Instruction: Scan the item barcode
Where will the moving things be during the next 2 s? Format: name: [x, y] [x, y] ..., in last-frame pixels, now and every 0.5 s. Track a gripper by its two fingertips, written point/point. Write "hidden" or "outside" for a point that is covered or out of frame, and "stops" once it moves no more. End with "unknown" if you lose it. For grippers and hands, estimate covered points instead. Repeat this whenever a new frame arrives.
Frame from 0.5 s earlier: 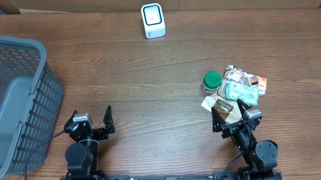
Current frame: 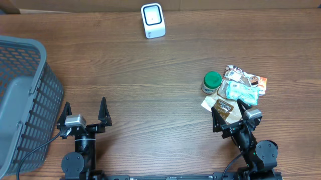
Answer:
robot's left gripper: [70, 103]/[98, 99] [75, 106]/[102, 102] stops

